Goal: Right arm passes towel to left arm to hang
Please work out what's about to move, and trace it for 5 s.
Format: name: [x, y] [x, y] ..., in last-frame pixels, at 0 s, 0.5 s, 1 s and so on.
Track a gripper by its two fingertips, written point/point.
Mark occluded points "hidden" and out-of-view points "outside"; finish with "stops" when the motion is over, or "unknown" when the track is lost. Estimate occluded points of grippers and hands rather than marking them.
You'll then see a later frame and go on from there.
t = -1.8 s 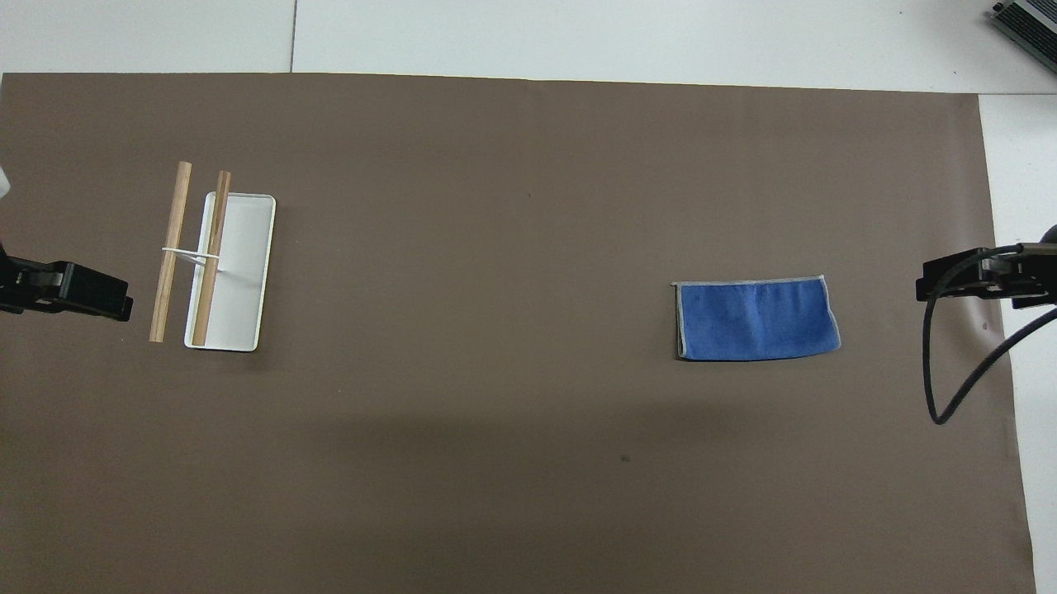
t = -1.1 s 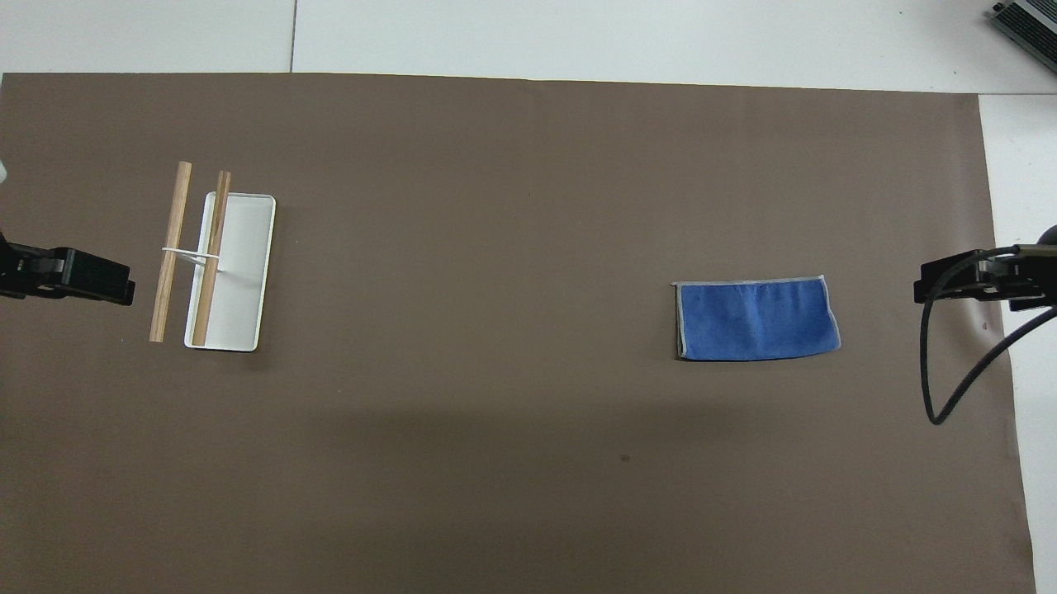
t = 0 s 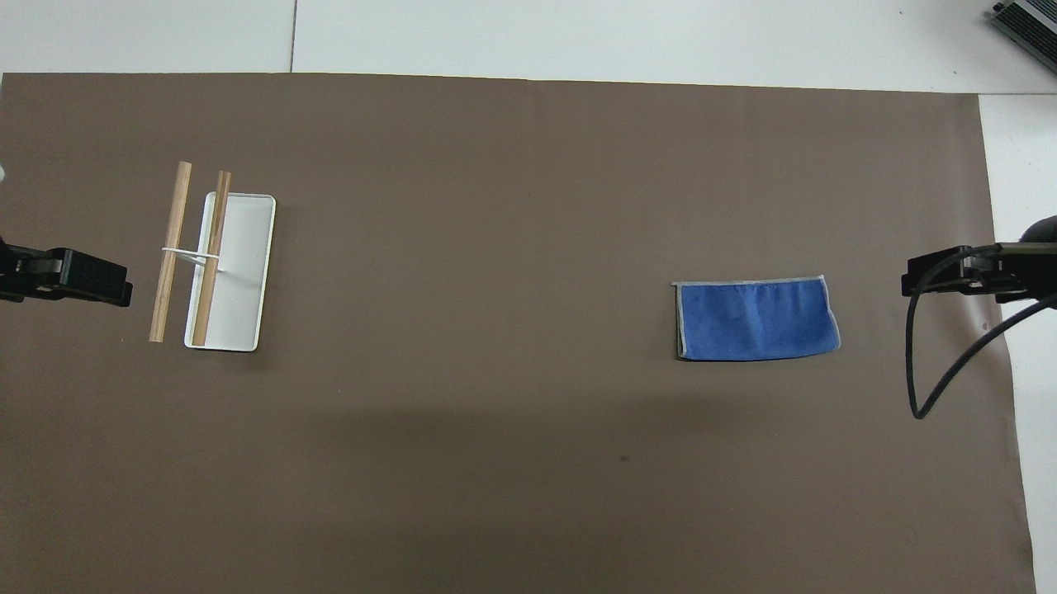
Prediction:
blue towel: [756, 318] [756, 318] [756, 318] [756, 318] [756, 318] [756, 318] [755, 315] [742, 301] [729, 290] [636, 240] [596, 221]
robot's left gripper: [120, 294]/[20, 290] [116, 294]/[15, 290] [116, 294]/[15, 290] [116, 294]/[15, 290] [116, 294]/[15, 290] [116, 294]/[15, 290] [116, 294]/[15, 291] [116, 294]/[15, 291] [116, 295]/[16, 292] [148, 306]/[54, 304] [287, 282]/[213, 311]
robot's right gripper: [963, 279]/[878, 275] [820, 275]/[753, 276] [789, 301]/[730, 303] [776, 306]/[720, 307] [776, 307]/[720, 312] [773, 310]/[721, 314] [750, 311]/[740, 311] [741, 295]/[739, 295] [706, 236]/[704, 236] [648, 221]/[646, 220] [607, 200]/[606, 199]

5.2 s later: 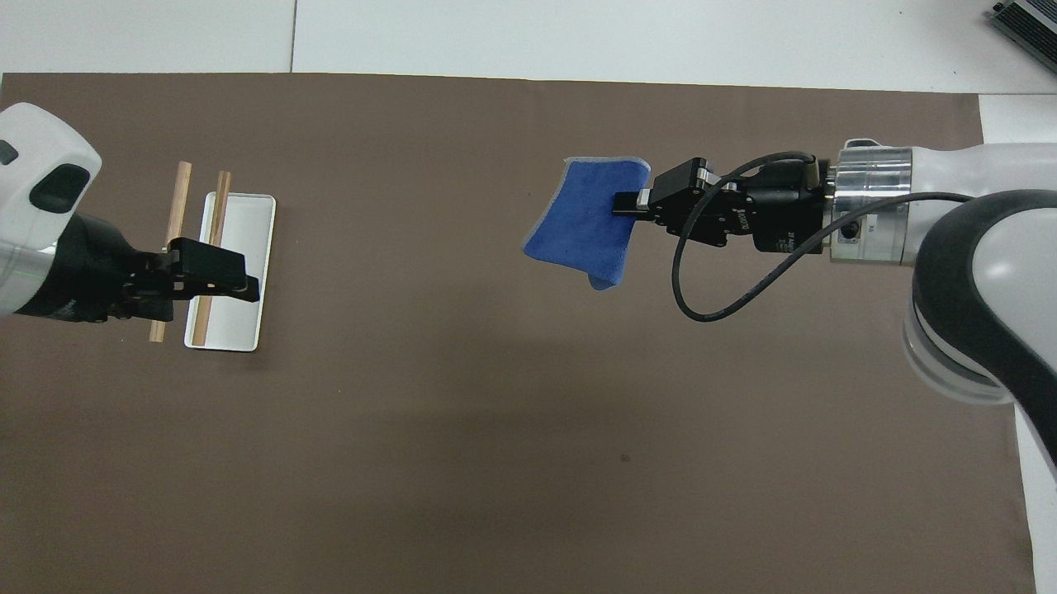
blue towel: [588, 218] [524, 210] [507, 213] [508, 214] [511, 214] [515, 210] [497, 210] [415, 211] [350, 204] [306, 211] [249, 221]
robot's left gripper: [311, 262]/[244, 303] [443, 229]/[395, 300] [488, 171]/[466, 261] [487, 154]/[473, 241] [489, 161]/[479, 225] [476, 183]/[476, 185] [466, 177]/[466, 179] [407, 159]/[408, 161] [325, 149]/[325, 150] [252, 157]/[253, 159] [184, 173]/[185, 174]
robot's right gripper: [594, 196]/[593, 194] [549, 192]/[549, 189] [538, 200]/[538, 198] [539, 201]/[539, 199] [539, 201]/[539, 199] [539, 201]/[539, 199] [545, 208]/[541, 172] [617, 242]/[578, 219] [729, 241]/[668, 235] [811, 248]/[739, 245] [898, 252]/[818, 244]

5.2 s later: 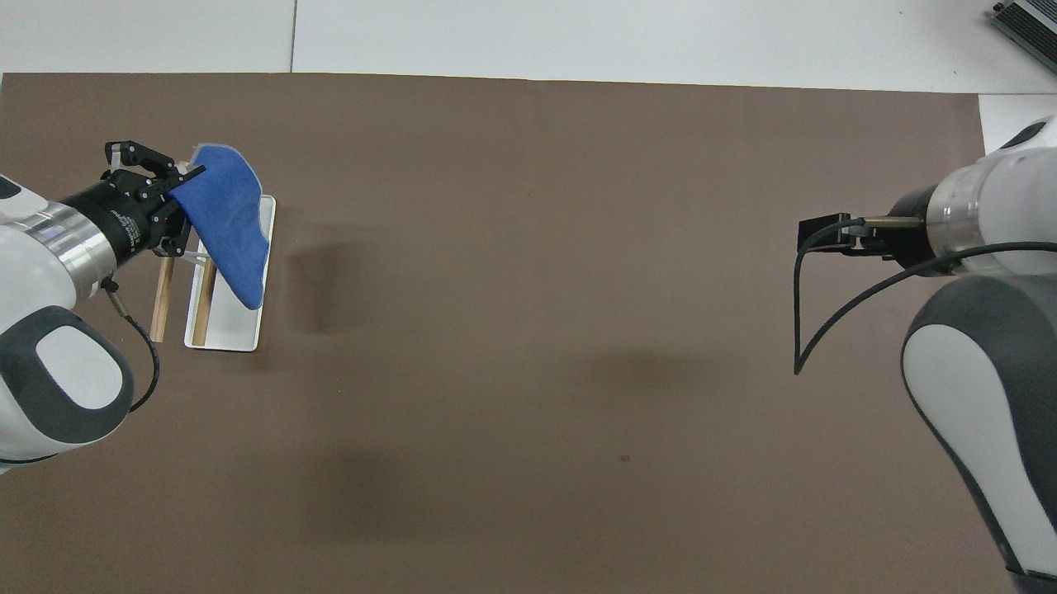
blue towel: [228, 223] [184, 239] [178, 245] [172, 242] [184, 241] [191, 241] [208, 243] stops
robot's left gripper: [164, 176]/[165, 177] [113, 192]/[114, 193] [97, 203]/[98, 204] [80, 206]/[90, 219] [33, 190]/[86, 248] outside/[47, 244] [101, 156]/[119, 232] [228, 168]/[188, 229] [191, 195]/[110, 219] [146, 260]/[53, 263] [122, 290]/[24, 277]
robot's right gripper: [936, 257]/[852, 246] [1019, 281]/[929, 266] [1017, 287]/[927, 276] [1018, 300]/[927, 289] [1022, 301]/[931, 289] [1028, 300]/[937, 288] [1021, 300]/[930, 289] [1015, 301]/[924, 291] [1012, 299]/[921, 291] [1001, 295]/[910, 288] [998, 292]/[908, 284]

